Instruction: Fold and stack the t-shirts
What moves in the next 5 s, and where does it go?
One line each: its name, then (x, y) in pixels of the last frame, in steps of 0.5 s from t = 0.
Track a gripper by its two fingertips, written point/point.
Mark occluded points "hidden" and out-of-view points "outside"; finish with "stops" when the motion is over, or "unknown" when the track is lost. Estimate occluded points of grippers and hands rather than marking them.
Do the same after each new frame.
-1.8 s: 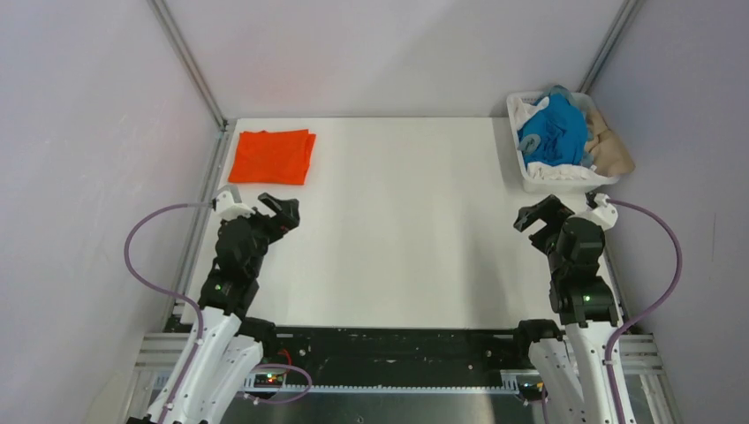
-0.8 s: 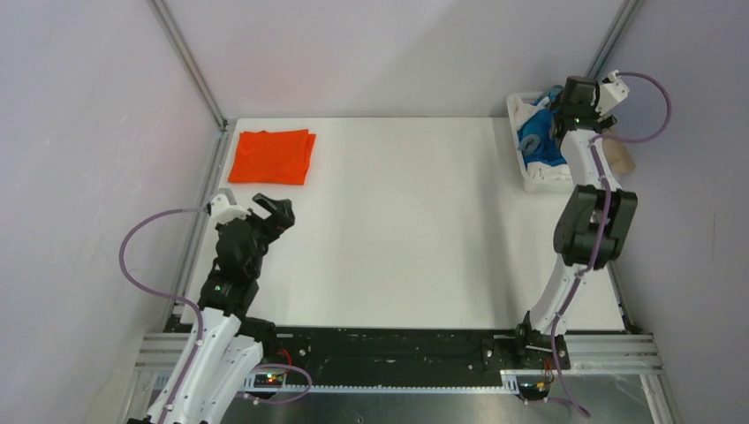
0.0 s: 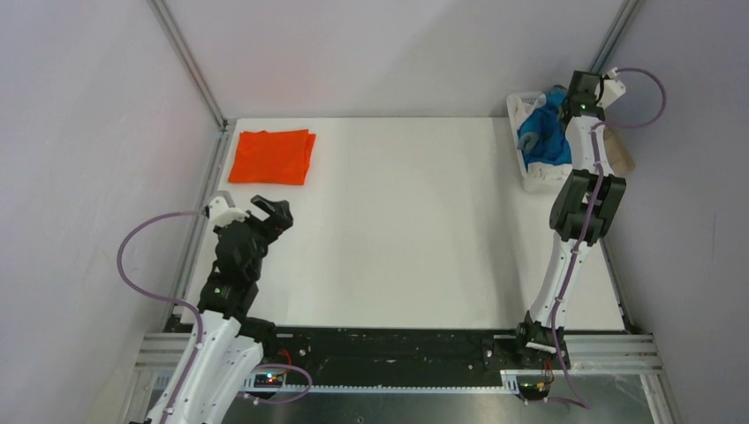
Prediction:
bright blue t-shirt: (554, 129) (595, 63) (493, 85) (411, 162) (394, 214) (387, 232) (387, 232) (384, 232) (377, 232) (379, 226) (390, 191)
robot's left gripper: (259, 219)/(284, 202) (262, 219)/(287, 202) (267, 219)/(293, 203) (271, 226)/(294, 212) (285, 245)/(307, 229) (312, 262)/(339, 251) (343, 259)/(367, 257) (355, 253)/(355, 253) (345, 250)/(345, 250) (328, 225)/(328, 225) (286, 139)/(286, 139)
robot's right gripper: (572, 119)/(572, 119) outside outside (410, 112)/(410, 112) (362, 171)/(373, 168) (424, 184)/(457, 188) (454, 237)/(483, 249) (448, 238)/(473, 249) (428, 252)/(443, 256) (454, 227)/(454, 227) (508, 143)/(508, 143)

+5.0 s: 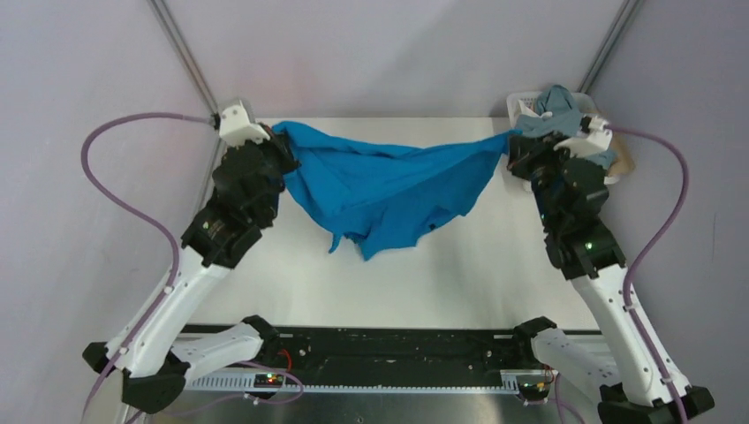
bright blue t-shirt: (391, 187) (396, 113) (408, 174) (417, 214) (417, 216) (416, 216) (412, 217) (404, 225) (403, 226) (405, 226) (416, 226)
robot's left gripper: (285, 133)/(285, 133) (301, 53)/(301, 53) (302, 151)/(303, 150) (299, 229)/(331, 223) (338, 255)/(370, 255) (348, 270)/(362, 271) (340, 283)/(340, 283) (312, 317)/(322, 315) (311, 272)/(345, 265) (317, 239)/(347, 229) (329, 205)/(356, 195)
robot's right gripper: (512, 135)/(512, 135) (513, 43)/(513, 43) (510, 170)/(510, 170) (489, 252)/(520, 269) (445, 227)/(475, 235) (438, 237)/(466, 246) (439, 236)/(467, 247) (434, 242)/(461, 254) (444, 239)/(472, 250) (437, 193)/(464, 202) (452, 205)/(477, 220)

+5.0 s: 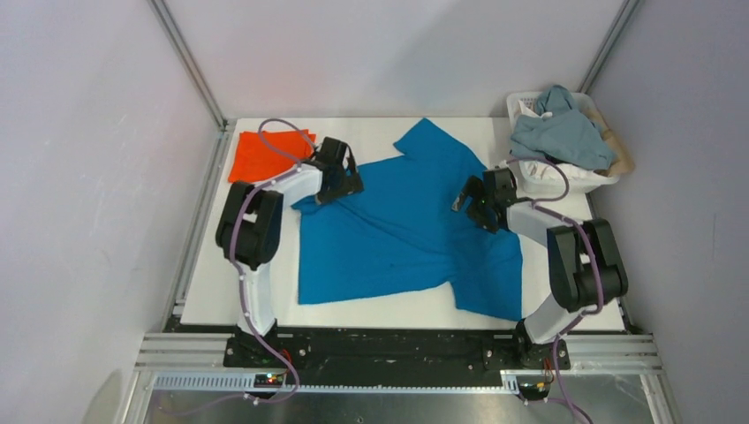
robot's left gripper: (332, 201)/(359, 192) (360, 179)/(384, 168) (333, 195)/(359, 184) (309, 205)/(340, 194) (276, 293)/(302, 274) (284, 292)/(297, 281) (299, 276)/(299, 276) (296, 278)/(296, 278) (297, 278)/(297, 278) (295, 285)/(295, 285) (301, 257)/(301, 257)
robot's right gripper: (454, 208)/(478, 223) (461, 219)/(485, 238) (462, 218)/(486, 237) (477, 208)/(505, 224) (468, 256)/(500, 266) (470, 258)/(502, 269) (467, 275)/(499, 284) (463, 319)/(488, 323) (472, 316)/(472, 316) (478, 333)/(478, 333) (481, 279)/(481, 279)

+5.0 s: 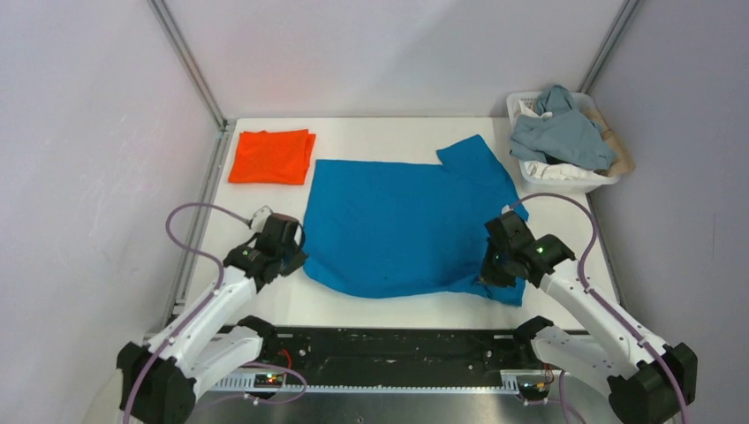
bright blue t-shirt: (415, 226) (417, 214) (417, 211) (418, 210) (418, 210) (418, 210) (416, 210) (412, 220) (414, 241) (413, 254) (411, 257)
robot's left gripper: (301, 258)/(301, 258) (297, 233)/(297, 233) (302, 223)/(303, 222) (285, 225)/(311, 208) (307, 220)/(336, 206) (320, 239)/(348, 227) (316, 238)/(344, 226) (309, 246)/(337, 233) (310, 276)/(336, 260) (307, 298)/(332, 280) (297, 264)/(327, 249)
robot's right gripper: (481, 281)/(481, 281) (479, 247)/(479, 247) (480, 234)/(480, 234) (471, 202)/(502, 196) (464, 222)/(495, 230) (448, 202)/(475, 211) (453, 173)/(483, 179) (448, 241)/(477, 252) (456, 277)/(486, 287) (465, 284)/(496, 296) (459, 237)/(490, 246)

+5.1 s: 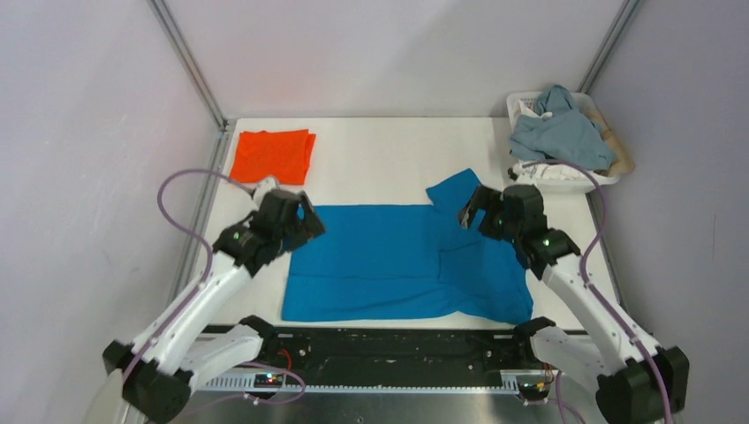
bright blue t-shirt: (411, 258) (411, 258) (411, 258) (411, 258) (411, 258) (411, 258) (411, 259) (410, 260) (407, 271) (407, 279) (406, 279)
robot's left gripper: (291, 242)/(321, 225) (280, 212)/(305, 196) (295, 211)/(314, 199) (308, 208)/(310, 207) (310, 208)/(310, 208) (311, 208)/(311, 208) (310, 208)/(310, 208) (310, 213)/(310, 213) (305, 234)/(305, 234) (299, 244)/(299, 244) (277, 258)/(305, 244)
robot's right gripper: (460, 214)/(490, 223) (462, 155)/(489, 166) (459, 162)/(484, 173) (458, 159)/(484, 170) (447, 159)/(474, 164) (451, 174)/(476, 176) (465, 179)/(465, 179) (468, 180)/(468, 180) (480, 221)/(480, 221) (495, 252)/(495, 252) (474, 280)/(499, 280)

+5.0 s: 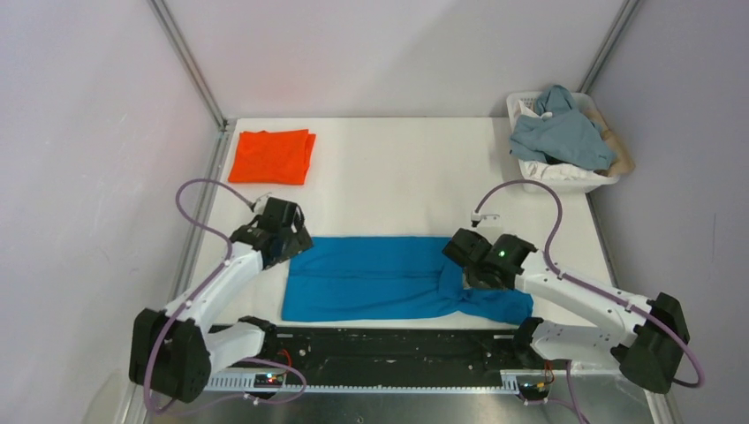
bright blue t-shirt: (406, 279) (406, 279) (405, 277) (398, 264) (392, 241) (390, 231) (391, 227) (391, 227) (391, 227) (390, 228) (391, 234)
robot's left gripper: (277, 258)/(305, 244) (301, 240)/(331, 228) (314, 253)/(343, 243) (314, 260)/(343, 248) (345, 272)/(374, 262) (371, 292)/(402, 284) (371, 290)/(401, 287) (325, 302)/(350, 299) (338, 310)/(354, 308) (350, 310)/(350, 310) (354, 313)/(354, 313)
robot's right gripper: (474, 280)/(499, 279) (452, 258)/(486, 263) (448, 264)/(479, 274) (434, 220)/(459, 236) (402, 170)/(425, 183) (370, 149)/(390, 164) (371, 133)/(396, 141) (424, 252)/(455, 256) (424, 311)/(448, 314) (427, 317)/(431, 318) (426, 324)/(427, 324)

